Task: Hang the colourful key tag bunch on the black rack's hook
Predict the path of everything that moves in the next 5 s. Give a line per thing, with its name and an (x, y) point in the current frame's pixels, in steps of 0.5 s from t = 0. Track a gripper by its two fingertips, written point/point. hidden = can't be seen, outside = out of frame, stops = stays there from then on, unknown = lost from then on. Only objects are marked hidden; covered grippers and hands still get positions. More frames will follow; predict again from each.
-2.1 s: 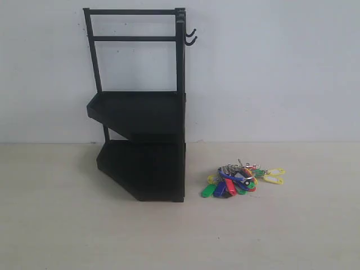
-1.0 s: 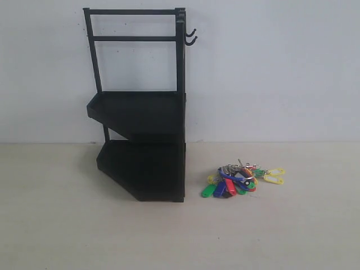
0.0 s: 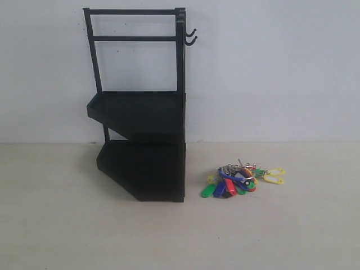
robot's right gripper: outside outside outside (279, 175)/(279, 175) (251, 167)/(251, 167) (238, 174)/(238, 174) (233, 188)/(237, 170) (230, 188)/(233, 172) (230, 184)/(232, 174) (230, 188)/(233, 171) (233, 188)/(234, 185)

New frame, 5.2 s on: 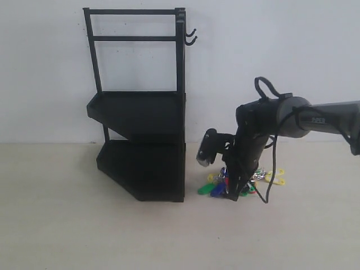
colourful key tag bunch: (238, 181) (255, 154) (292, 135) (280, 132) (271, 127) (256, 126) (250, 133) (250, 113) (231, 93) (205, 74) (196, 74)
robot's right gripper: (234, 184)/(235, 181) (247, 126)/(249, 125) (298, 99)/(300, 99) (317, 105)/(320, 105) (279, 89)/(282, 89) (262, 94)/(264, 93) (259, 96)/(261, 95) (285, 63)/(288, 63) (240, 61)/(242, 60) (205, 39)/(207, 38) (197, 40)/(199, 39)

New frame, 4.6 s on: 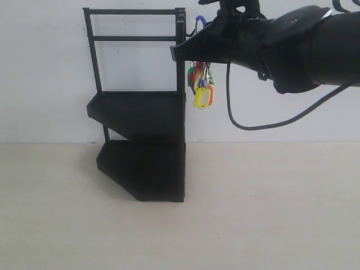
colourful key tag bunch: (201, 70) (194, 76) (187, 85) (189, 88) (189, 88) (190, 89) stops
robot's right gripper: (203, 35)/(206, 35) (196, 41)/(198, 40) (187, 45)/(205, 40) (247, 47)/(248, 47) (263, 85)/(264, 85) (277, 70)/(278, 70) outside outside outside outside outside

